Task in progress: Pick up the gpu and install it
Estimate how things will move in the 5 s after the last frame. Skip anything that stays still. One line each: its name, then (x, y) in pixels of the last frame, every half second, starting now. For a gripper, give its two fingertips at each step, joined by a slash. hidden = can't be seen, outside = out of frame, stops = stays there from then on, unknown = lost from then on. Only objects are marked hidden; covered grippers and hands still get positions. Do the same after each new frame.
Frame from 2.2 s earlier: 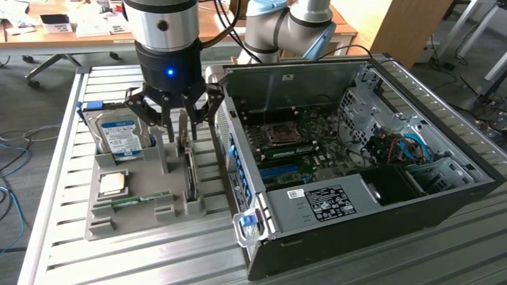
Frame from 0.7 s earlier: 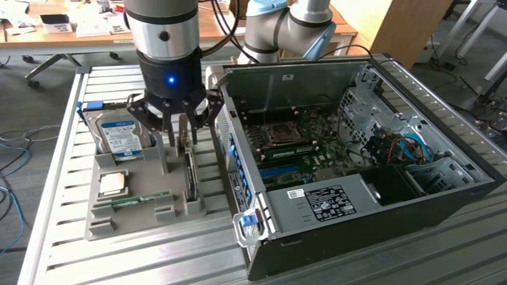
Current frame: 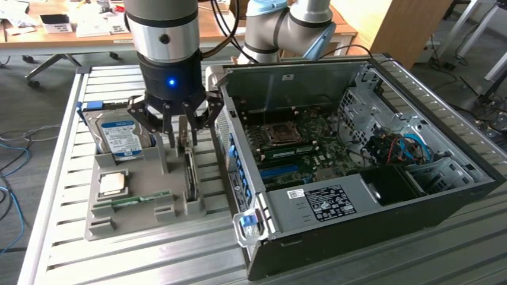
gripper: (194, 143)/(174, 145) (194, 143)/(174, 145) (194, 144)/(174, 146) (194, 144)/(174, 146) (194, 145)/(174, 147) (194, 147)/(175, 149) (194, 147)/(175, 149) (195, 148)/(175, 150) (195, 149)/(175, 151) stops

